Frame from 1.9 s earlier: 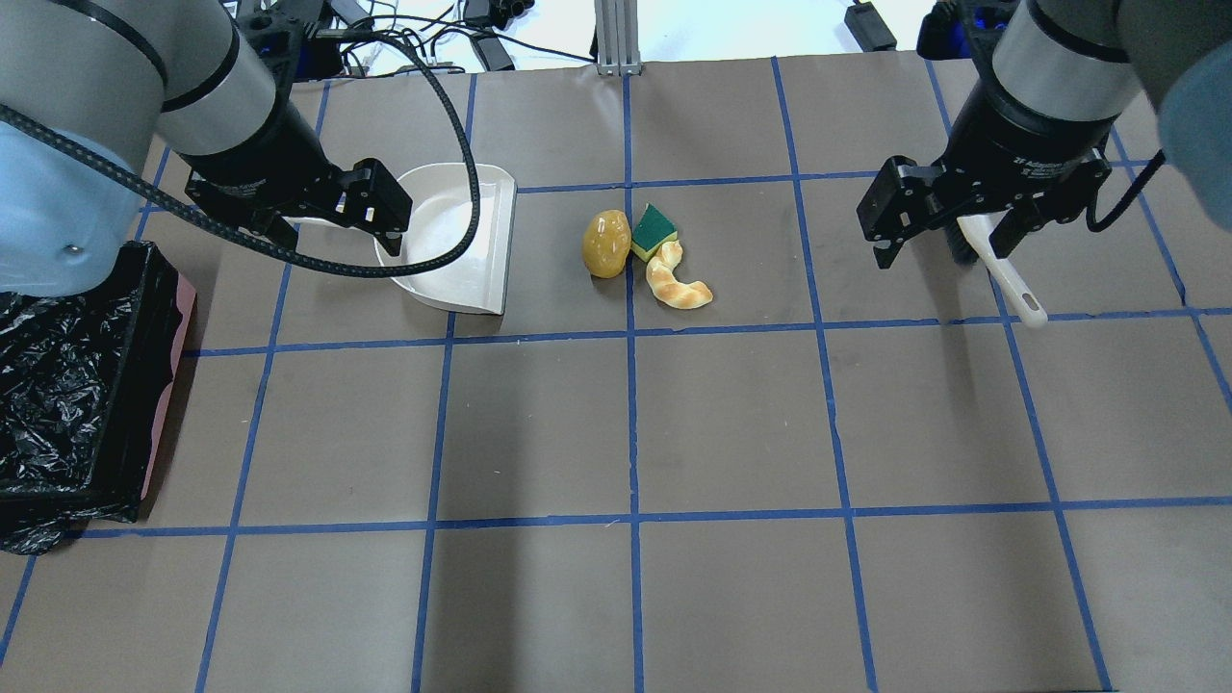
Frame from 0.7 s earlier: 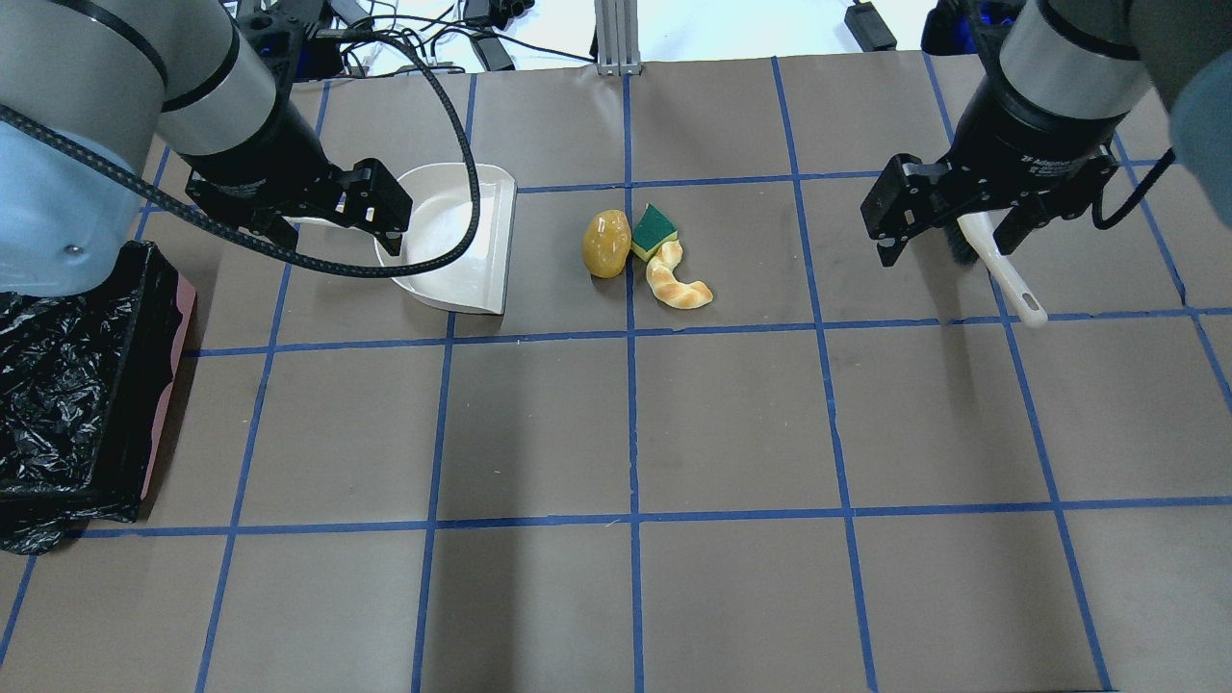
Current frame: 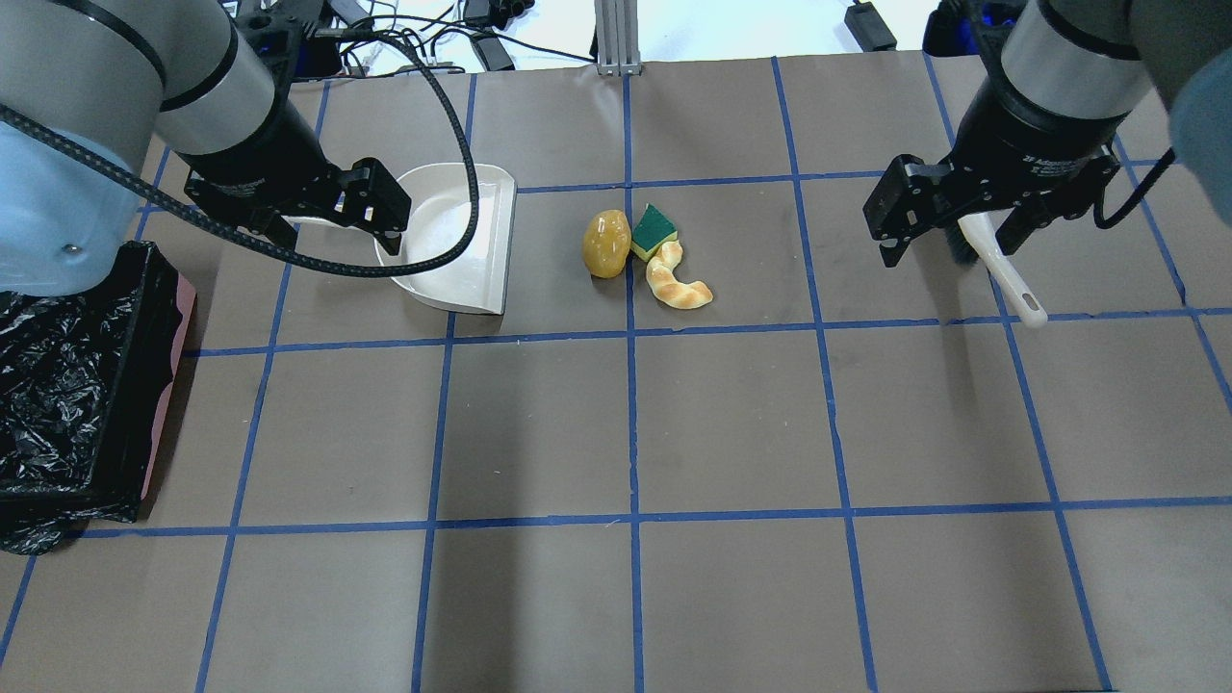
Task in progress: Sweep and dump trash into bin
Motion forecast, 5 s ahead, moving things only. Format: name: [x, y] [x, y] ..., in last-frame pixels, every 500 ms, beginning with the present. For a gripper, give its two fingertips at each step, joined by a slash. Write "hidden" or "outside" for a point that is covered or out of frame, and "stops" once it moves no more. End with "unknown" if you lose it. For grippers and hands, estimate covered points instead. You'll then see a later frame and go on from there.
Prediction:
robot's right gripper: [888, 258]/[995, 249] [890, 262]/[996, 252] [931, 272]/[1035, 259] [1019, 286]/[1116, 278] [1045, 289]/[1132, 279] [1049, 291]/[1126, 280] [1020, 305]/[1090, 296] [999, 310]/[1069, 304] [988, 313]/[1050, 308] [990, 314]/[1044, 310] [1002, 314]/[1028, 312]

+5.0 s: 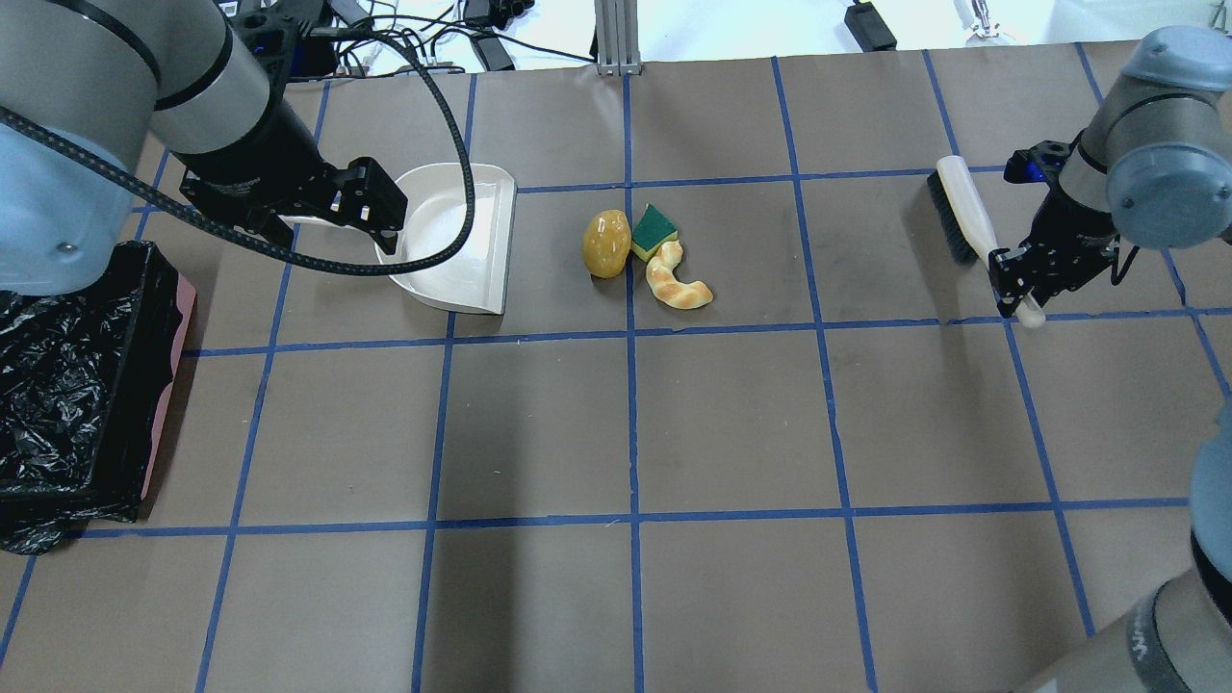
white hand brush with black bristles: [978, 231] [977, 224] [956, 198] [909, 189] [864, 192] [829, 201] [792, 221] [758, 243] [753, 265] [740, 275] [723, 283]
robot's left gripper: [296, 246]/[391, 246] [299, 250]/[393, 250] [275, 242]/[356, 261] [259, 214]/[296, 266] [303, 206]/[300, 266] [328, 193]/[315, 252] [334, 204]/[322, 261] [333, 214]/[326, 246] [331, 226]/[330, 232] [331, 227]/[330, 232] [333, 211]/[325, 249]
robot's right gripper: [1001, 314]/[1029, 312] [1009, 307]/[1029, 306] [985, 281]/[1005, 278] [937, 274]/[956, 271] [879, 277]/[899, 276] [832, 284]/[852, 284] [769, 300]/[790, 301] [753, 323]/[773, 325] [749, 344]/[770, 346] [737, 356]/[758, 357] [716, 364]/[737, 366]

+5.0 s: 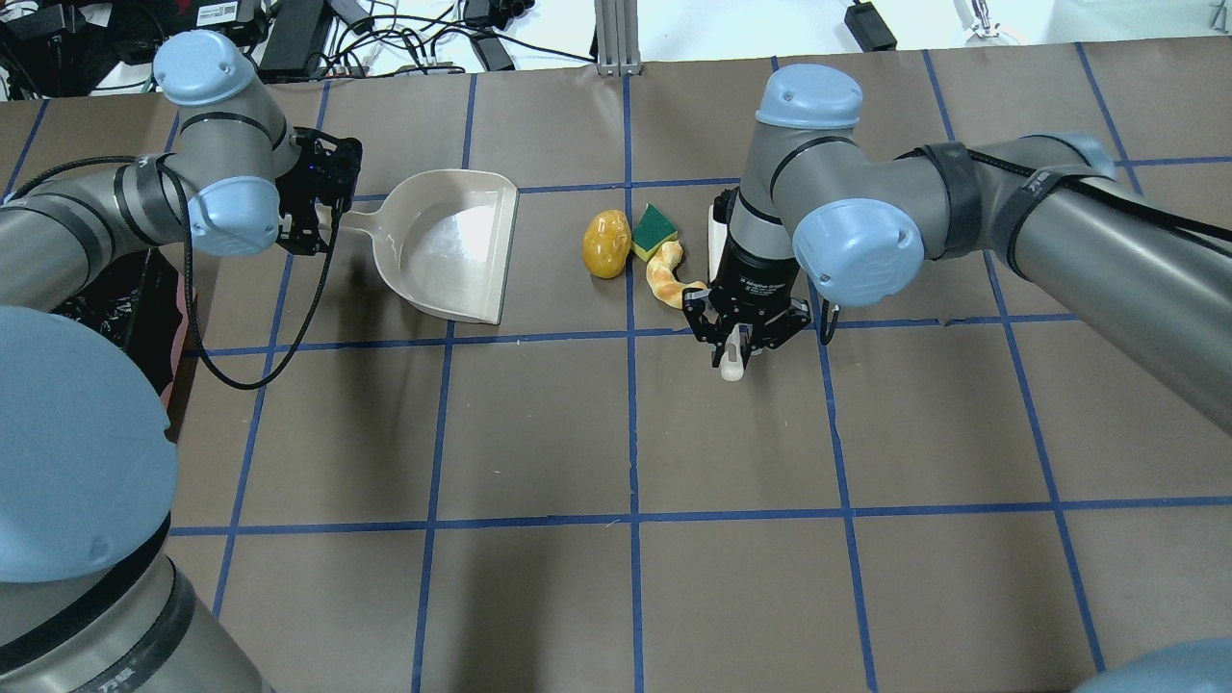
white hand brush with black bristles: [724, 283] [707, 284] [691, 283] [674, 275] [644, 265] [621, 265] [606, 269] [584, 273] [557, 279] [512, 284] [468, 290]
yellow-brown potato: [606, 243] [606, 243] [606, 242] [601, 239] [584, 230] [562, 225] [554, 226] [539, 228] [527, 229] hidden hidden
green and yellow sponge: [654, 233] [654, 233] [652, 228] [643, 219] [624, 211] [604, 206] [597, 206] hidden hidden hidden hidden
curved croissant: [674, 279] [670, 278] [662, 275] [647, 268] [624, 263] [602, 258] [595, 258] hidden hidden hidden hidden
robot's right gripper: [717, 364]/[738, 366] [695, 367]/[716, 370] [680, 365]/[701, 368] [667, 355]/[687, 358] [631, 345]/[651, 349] [610, 343]/[631, 346] [596, 348]/[616, 351] [572, 353]/[592, 356] [547, 359]/[567, 364] [508, 364]/[528, 368] [455, 364]/[475, 369]

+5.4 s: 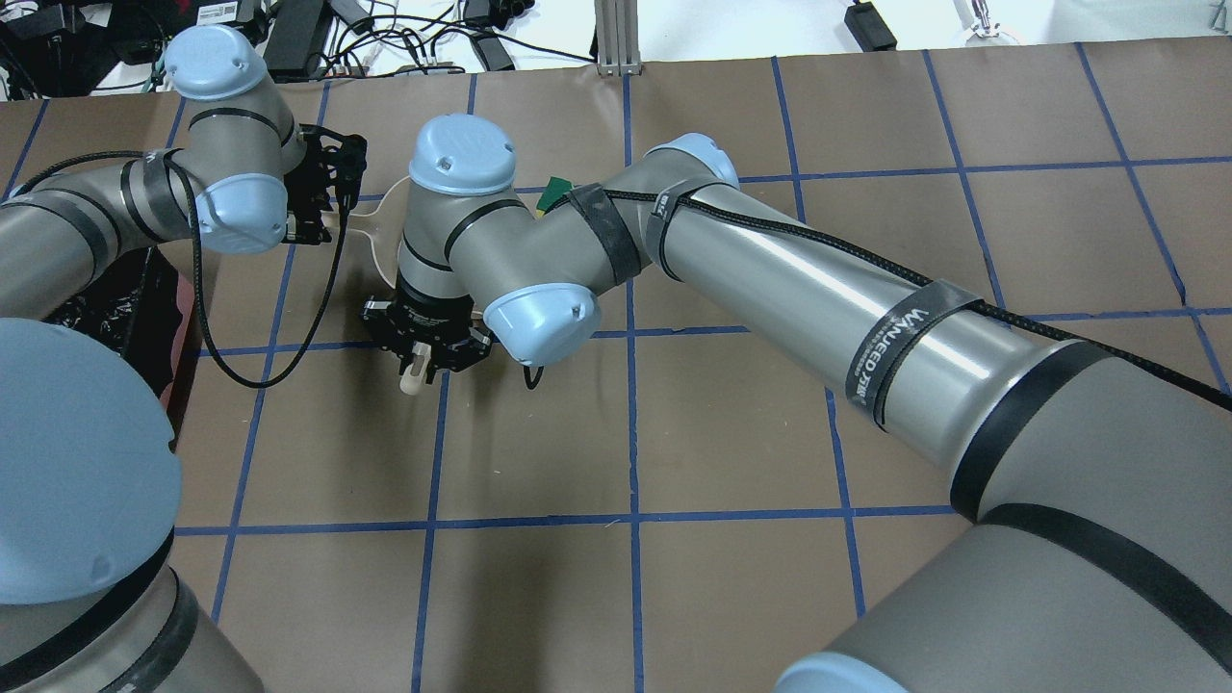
white hand brush with black bristles: [433, 295] [424, 282] [431, 271] [474, 259] [532, 231] [567, 219] [601, 206] [616, 203] [593, 216] [569, 230] [540, 243]
robot's right gripper: [408, 371]/[429, 377] [359, 354]/[381, 364] [404, 350]/[425, 358] [456, 338]/[477, 346] [524, 316]/[546, 319] [579, 301]/[600, 301] [618, 278]/[638, 279] [616, 279]/[635, 281] [596, 294]/[615, 296] [563, 310]/[581, 313] [534, 321]/[554, 324]

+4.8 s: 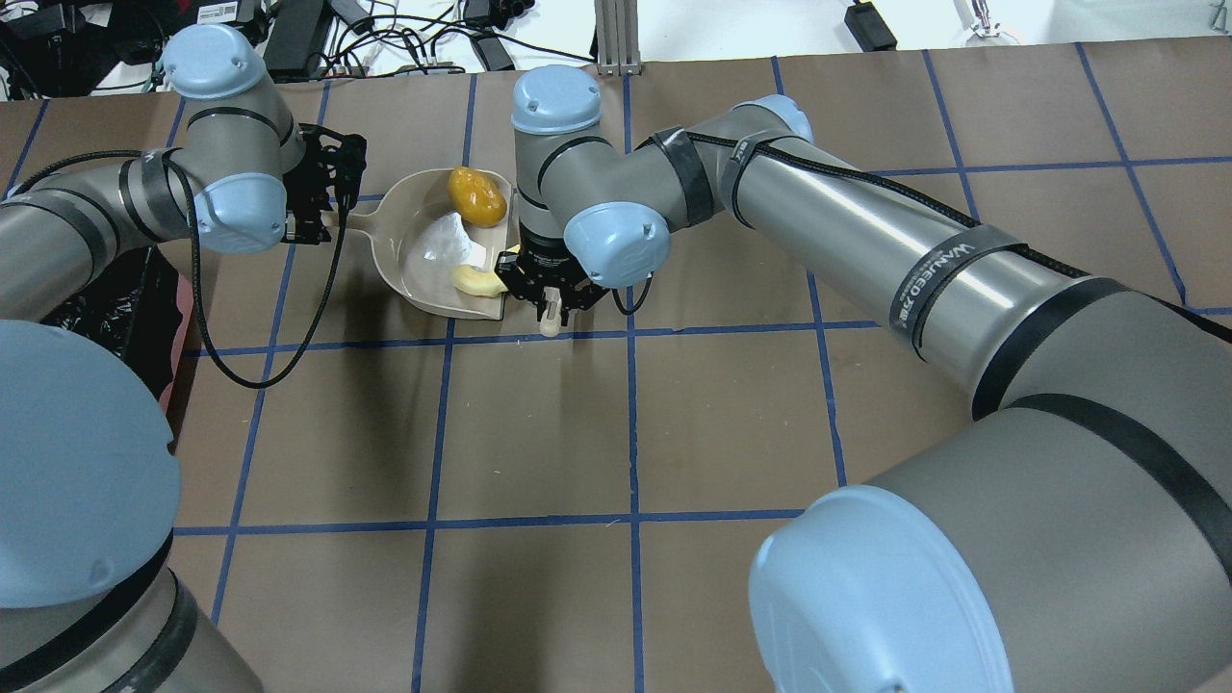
white dustpan: [435, 239] [435, 239] [435, 239] [435, 239] [435, 239] [435, 239] [435, 239] [435, 239] [430, 236] [400, 227] [304, 229]
white hand brush with black bristles: [549, 241] [523, 248] [491, 265] [460, 278] [450, 267] [468, 251] [507, 233] [563, 211] [637, 187] [764, 162] [877, 153]
yellow-brown potato: [477, 196] [474, 196] [451, 209] [426, 221] [411, 223] [410, 221] [410, 221] [410, 221] [406, 218] [377, 207] [282, 206]
green and yellow sponge: hidden hidden hidden hidden hidden hidden hidden hidden [470, 222] [443, 210] [350, 209]
curved croissant: [489, 275] [485, 272] [460, 270] [436, 269] [428, 269] [429, 271] [429, 271] [429, 271] [425, 269] [397, 260] [302, 264]
robot's left gripper: [329, 220]/[326, 240] [329, 220]/[326, 240] [330, 220]/[326, 240] [330, 221]/[326, 241] [330, 221]/[327, 241] [329, 220]/[326, 240] [329, 220]/[326, 240] [329, 220]/[326, 240] [327, 222]/[324, 242] [297, 207]/[294, 229] [181, 212]/[176, 235]
robot's right gripper: [544, 318]/[563, 322] [515, 327]/[534, 329] [480, 350]/[499, 353] [443, 354]/[462, 359] [420, 343]/[439, 350] [445, 324]/[465, 331] [476, 313]/[495, 320] [523, 300]/[544, 304] [626, 275]/[648, 277] [761, 246]/[783, 247] [878, 241]/[900, 242]

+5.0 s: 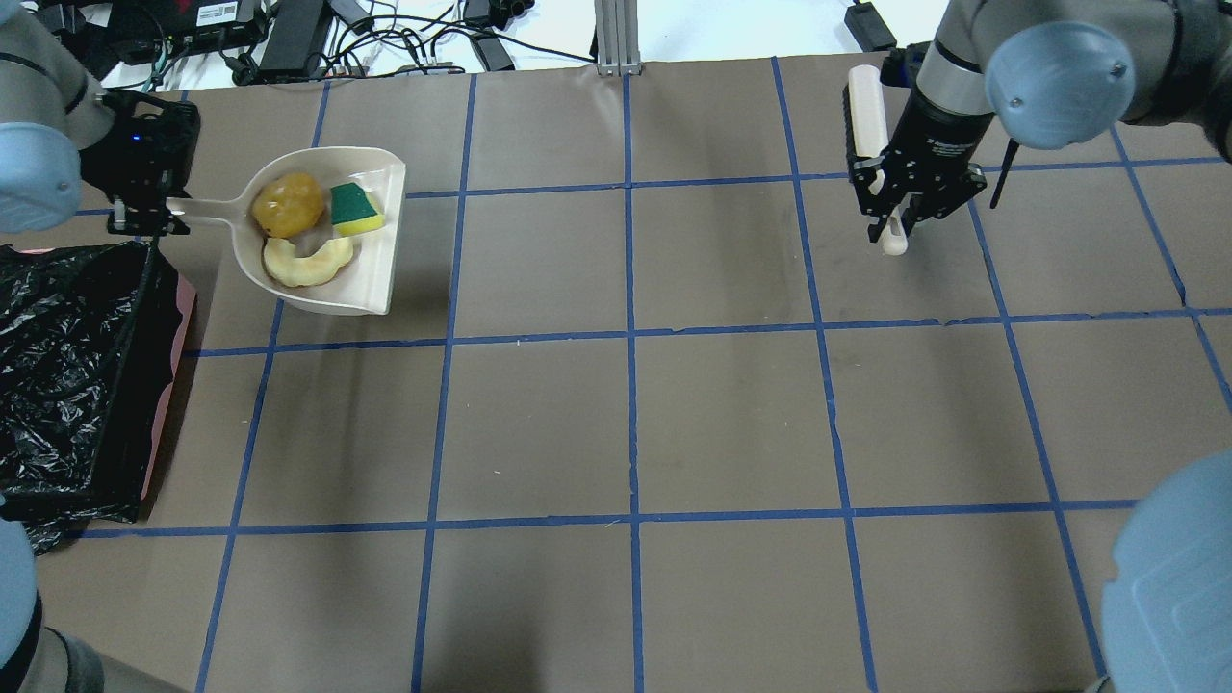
white dustpan: [310, 227] [150, 270] [40, 319] [5, 326] [3, 302] [21, 295] [79, 250] [177, 215] [349, 196] [430, 210] [441, 243]
white hand brush with black bristles: [874, 152] [940, 184] [974, 212] [977, 219] [976, 224] [976, 226] stops
yellow-brown potato: [289, 204] [128, 244] [4, 285] hidden [56, 321] [114, 306] stops
green and yellow sponge: [356, 208] [195, 251] [57, 296] [15, 331] [62, 366] [102, 354] [102, 354] [102, 354] [102, 354] hidden hidden
curved croissant: [308, 262] [147, 309] [23, 354] hidden hidden [83, 404] [83, 404] [83, 404] hidden hidden hidden
robot's left gripper: [188, 211]/[183, 234] [3, 260]/outside outside outside outside outside outside [69, 171]/[59, 195] [255, 165]/[251, 186] [330, 185]/[325, 204] [341, 210]/[334, 229]
robot's right gripper: [874, 240]/[896, 241] [960, 273]/[981, 274] [1000, 296]/[1020, 294] [1001, 302]/[1021, 301] [1000, 305]/[1020, 304] [999, 307]/[1019, 306] [997, 311]/[1017, 310] [996, 311]/[1019, 310] [979, 303]/[1050, 300] [1003, 283]/[1081, 279] [1002, 236]/[1088, 236]

